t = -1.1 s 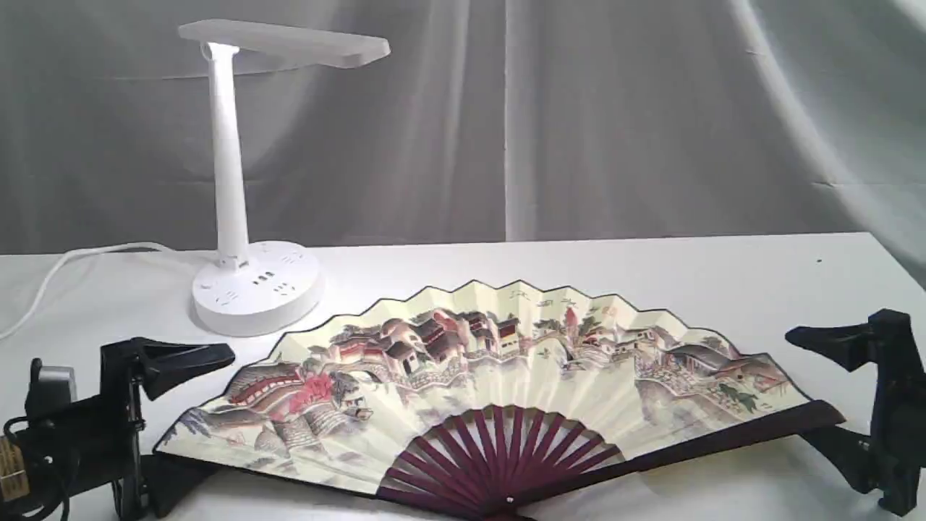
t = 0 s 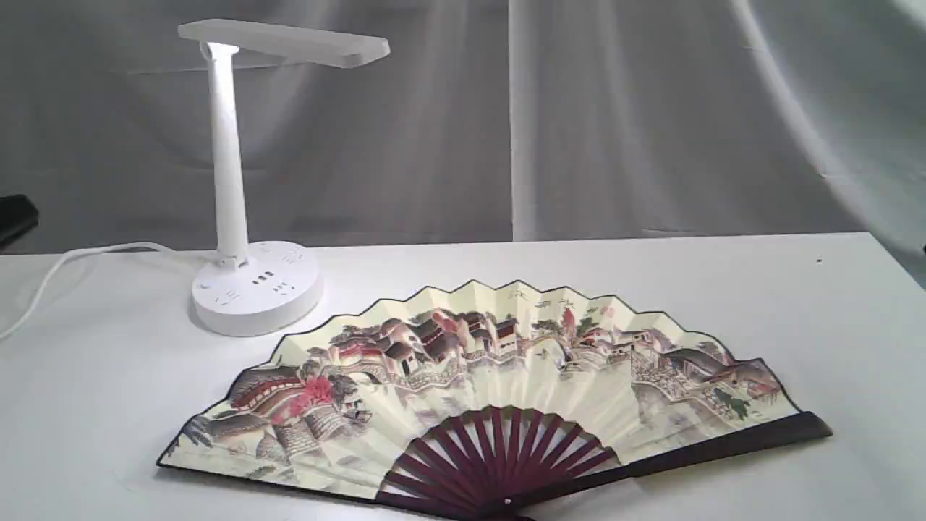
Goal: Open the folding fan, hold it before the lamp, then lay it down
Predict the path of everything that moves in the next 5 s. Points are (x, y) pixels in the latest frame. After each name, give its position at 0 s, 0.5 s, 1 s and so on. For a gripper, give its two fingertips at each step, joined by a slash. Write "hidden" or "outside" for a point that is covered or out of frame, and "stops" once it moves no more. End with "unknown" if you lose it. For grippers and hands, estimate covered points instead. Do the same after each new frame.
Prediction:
robot's left gripper: (34, 203)/(34, 199) (74, 260)/(79, 261) (67, 471)/(68, 471) (56, 497)/(56, 497) outside outside outside outside outside outside outside
robot's right gripper: outside (773, 225)/(810, 221) (838, 314)/(838, 314) (855, 348)/(855, 348) outside outside outside outside outside outside outside

